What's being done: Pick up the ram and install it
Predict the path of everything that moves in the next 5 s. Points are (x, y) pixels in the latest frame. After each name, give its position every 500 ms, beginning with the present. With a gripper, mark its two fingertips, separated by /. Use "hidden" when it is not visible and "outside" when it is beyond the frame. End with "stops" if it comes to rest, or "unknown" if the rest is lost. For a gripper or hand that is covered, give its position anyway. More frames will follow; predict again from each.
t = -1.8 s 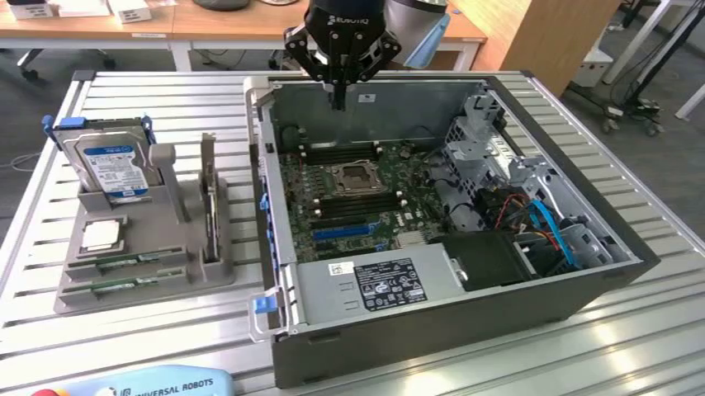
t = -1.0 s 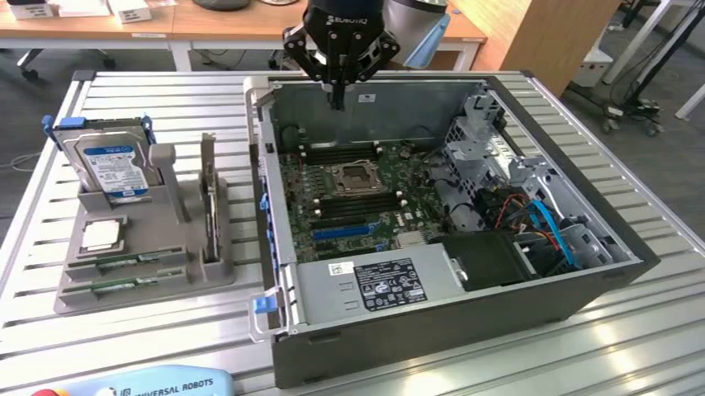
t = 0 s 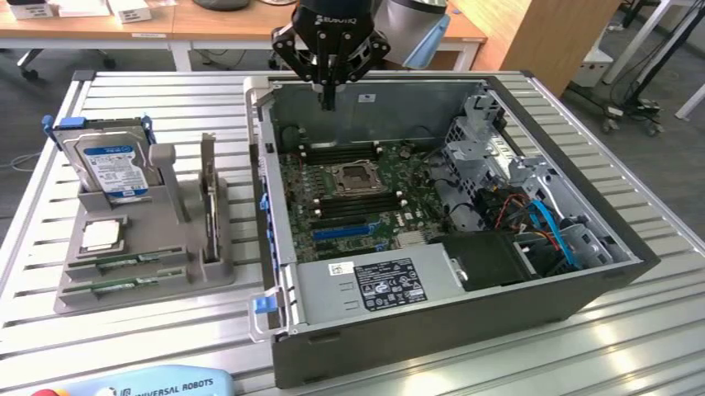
gripper: (328, 106)/(328, 106) (322, 106)/(322, 106) (315, 107)/(315, 107) (307, 107)/(307, 107) (300, 107)/(300, 107) (293, 107)/(293, 107) (284, 108)/(284, 108) (274, 108)/(273, 108) (264, 109)/(264, 109) (255, 109)/(255, 109) (246, 109)/(246, 109)

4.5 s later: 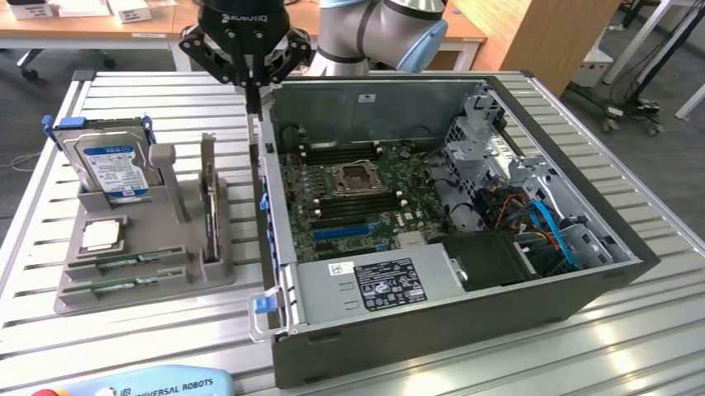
gripper: (255, 109)/(255, 109) (246, 109)/(246, 109) (237, 110)/(237, 110) (229, 110)/(229, 110) (223, 110)/(223, 110) (216, 111)/(215, 111) (208, 111)/(208, 111) (199, 111)/(199, 111) (190, 112)/(190, 112) (180, 112)/(180, 112) (169, 113)/(169, 113)

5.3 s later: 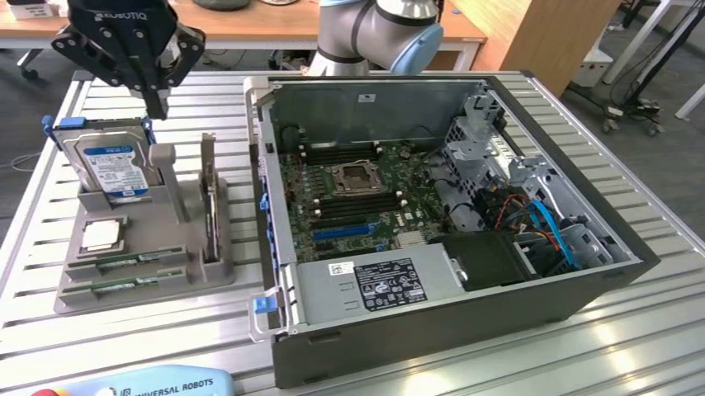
gripper: (163, 113)/(162, 113) (151, 114)/(151, 114) (139, 114)/(139, 114) (127, 115)/(127, 115) (117, 115)/(117, 115) (108, 116)/(108, 116) (99, 116)/(99, 116) (96, 116)/(95, 116) (95, 117)/(95, 117) (95, 119)/(94, 119) (93, 123)/(93, 123)

